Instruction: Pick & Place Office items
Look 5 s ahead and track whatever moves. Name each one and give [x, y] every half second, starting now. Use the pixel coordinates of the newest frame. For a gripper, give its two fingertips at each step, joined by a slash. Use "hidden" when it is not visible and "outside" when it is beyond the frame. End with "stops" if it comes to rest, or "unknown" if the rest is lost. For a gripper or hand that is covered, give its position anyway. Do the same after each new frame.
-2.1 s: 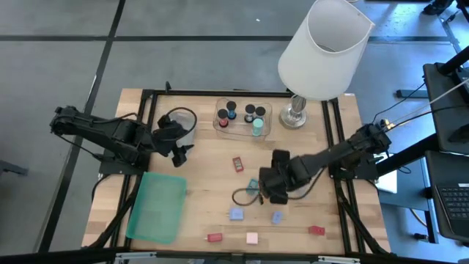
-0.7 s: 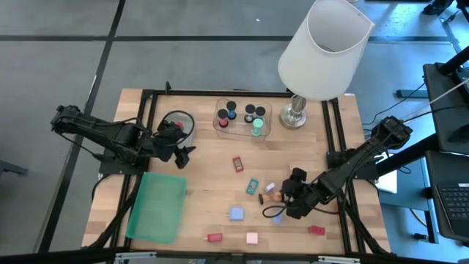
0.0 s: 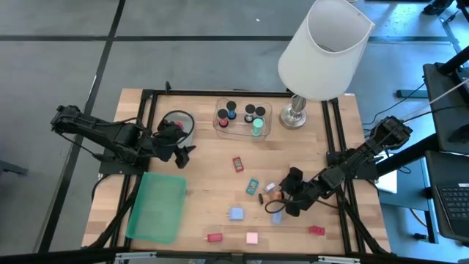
orange spool with black cap: [270, 197] [270, 197] [270, 196] [269, 199] [269, 202] [268, 205] [268, 205] [268, 205] [270, 204] [267, 197] [250, 179]
white eraser: [270, 188] [270, 188] [270, 188] [264, 183] [257, 176] [252, 171] stops
robot's right gripper: [277, 200]/[280, 185] [277, 200]/[279, 185] [276, 199]/[278, 185] [277, 196]/[278, 188] [276, 200]/[278, 188] [263, 195]/[271, 188] [263, 193]/[274, 191] [263, 195]/[275, 192] [264, 194]/[273, 189] [258, 188]/[266, 182] [238, 163]/[245, 155]

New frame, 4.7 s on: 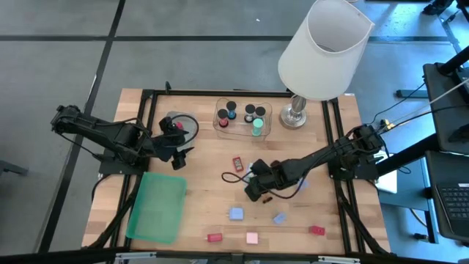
orange spool with black cap: [263, 193] [241, 170] [222, 152] [216, 158] [210, 163] stops
robot's left gripper: [189, 133]/[194, 147] [189, 134]/[194, 147] [188, 134]/[193, 147] [188, 134]/[193, 147] [188, 134]/[193, 147] [188, 133]/[193, 147] [188, 133]/[193, 147] [188, 132]/[193, 146] [187, 132]/[193, 146] [187, 132]/[193, 145] [204, 151]/[205, 166]
robot's right gripper: [252, 184]/[259, 178] [226, 150]/[234, 142] [213, 151]/[218, 141] [205, 160]/[209, 151] [205, 164]/[208, 154] [205, 162]/[209, 152] [205, 161]/[209, 152] [205, 159]/[208, 149] [203, 161]/[207, 147] [217, 159]/[222, 145] [234, 163]/[240, 149]

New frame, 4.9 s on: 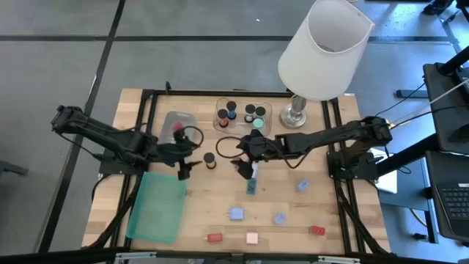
orange spool with black cap: [210, 161] [210, 161] [210, 161] [210, 161] [210, 161] [211, 162] [221, 130] [227, 123] [232, 124] [236, 125] [237, 126]
robot's left gripper: [201, 147]/[203, 161] [213, 154]/[213, 170] [215, 151]/[216, 166] [211, 151]/[213, 166] [212, 153]/[215, 166] [213, 155]/[215, 164] [220, 123]/[226, 132] [232, 110]/[238, 118] [239, 117]/[244, 125] stops
robot's right gripper: [232, 162]/[237, 148] [238, 165]/[243, 151] [240, 165]/[245, 151] [240, 165]/[245, 150] [240, 165]/[245, 150] [240, 165]/[245, 150] [247, 160]/[253, 147] [255, 151]/[261, 138] stops

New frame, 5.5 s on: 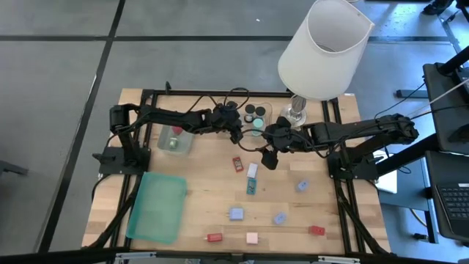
red eraser: [238, 164] [238, 164] [238, 164] [238, 164] [238, 164] [239, 164] [236, 165] [228, 166] [214, 172] [191, 185] [173, 196]
robot's left gripper: [237, 118]/[243, 126] [236, 105]/[243, 116] [219, 135]/[220, 149] [223, 161]/[218, 175] [240, 164]/[233, 175] [244, 160]/[237, 171] [237, 161]/[234, 170] [234, 161]/[234, 167] [203, 172]/[204, 179] [158, 192]/[162, 199] [166, 196]/[169, 203]

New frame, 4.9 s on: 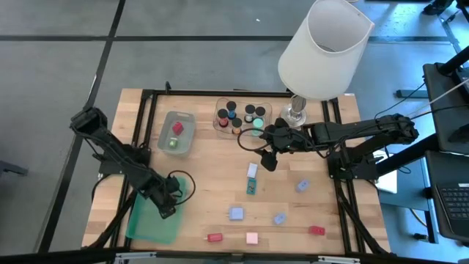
white eraser: [252, 171] [252, 171] [252, 171] hidden hidden hidden hidden hidden hidden [230, 155] [230, 155]
robot's left gripper: [165, 199]/[168, 205] [167, 197]/[170, 204] [163, 200]/[167, 208] [178, 193]/[180, 199] [197, 170]/[198, 178] [197, 167]/[199, 176] [197, 165]/[199, 175] [197, 166]/[199, 175] [197, 157]/[201, 165] [210, 153]/[215, 160] [225, 152]/[229, 158]
robot's right gripper: [254, 151]/[260, 138] [254, 151]/[260, 138] [254, 152]/[260, 139] [253, 165]/[256, 151] [258, 182]/[251, 169] [260, 174]/[250, 164] [257, 176]/[250, 166] [254, 173]/[252, 166] [238, 161]/[238, 153] [230, 158]/[231, 149] [230, 158]/[231, 150]

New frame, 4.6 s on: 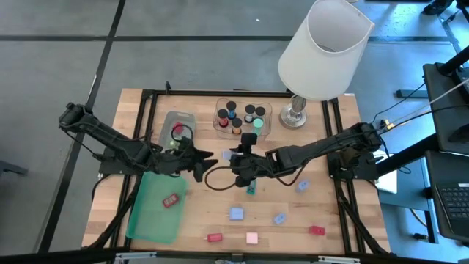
white eraser: [230, 155] [230, 155] [230, 155] [231, 156] [210, 185] hidden hidden hidden hidden hidden hidden
robot's left gripper: [213, 154]/[218, 160] [226, 153]/[230, 158] [227, 156]/[229, 158] [228, 156]/[229, 158] [222, 165]/[223, 167] [173, 208]/[174, 210] [159, 191]/[161, 193] [157, 187]/[163, 191] [167, 186]/[172, 192] [177, 176]/[181, 182] [179, 172]/[183, 179]
robot's right gripper: [230, 158]/[231, 149] [230, 158]/[231, 150] [231, 158]/[232, 150] [230, 165]/[232, 151] [251, 172]/[255, 154] [253, 177]/[257, 161] [250, 175]/[253, 158] [250, 175]/[253, 158] [255, 181]/[257, 164] [251, 170]/[263, 163] [259, 195]/[253, 180]

